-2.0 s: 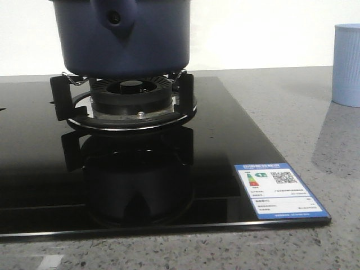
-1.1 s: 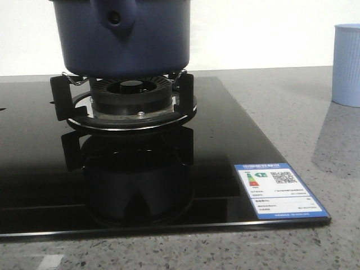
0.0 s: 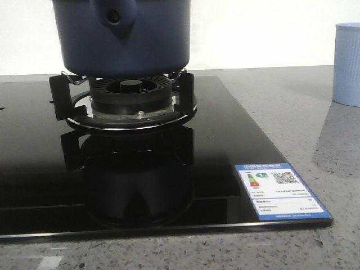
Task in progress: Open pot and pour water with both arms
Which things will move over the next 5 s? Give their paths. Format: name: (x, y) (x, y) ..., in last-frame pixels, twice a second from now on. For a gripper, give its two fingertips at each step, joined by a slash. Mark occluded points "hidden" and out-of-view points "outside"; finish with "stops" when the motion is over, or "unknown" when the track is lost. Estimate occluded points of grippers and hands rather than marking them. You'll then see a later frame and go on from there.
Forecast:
light blue ribbed cup: (349, 65) (349, 65) (349, 65) (349, 65) (349, 65) (349, 65) (349, 65) (349, 65) (349, 65) (349, 65) (347, 58)
right gripper: outside outside outside outside outside outside outside outside (344, 65)/(359, 62) (336, 67)/(359, 64) (326, 62)/(359, 59)

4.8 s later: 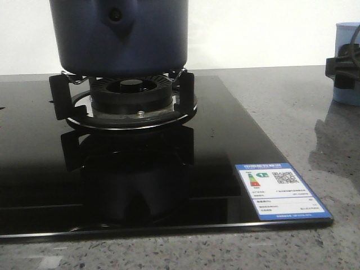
light blue ribbed cup: (349, 65) (345, 48) (312, 18) hidden hidden hidden hidden hidden hidden hidden hidden
right gripper: (329, 68)/(359, 65) (321, 53)/(358, 51) outside outside outside outside outside outside outside outside outside

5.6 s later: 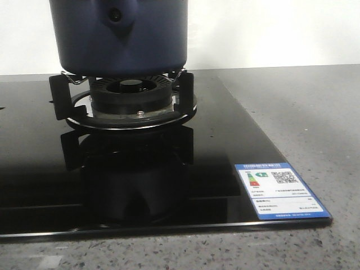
light blue ribbed cup: hidden (346, 10) hidden hidden hidden (357, 64) stops
right gripper: outside (321, 3)/(358, 0) outside outside outside (345, 69)/(359, 66) outside outside outside outside outside

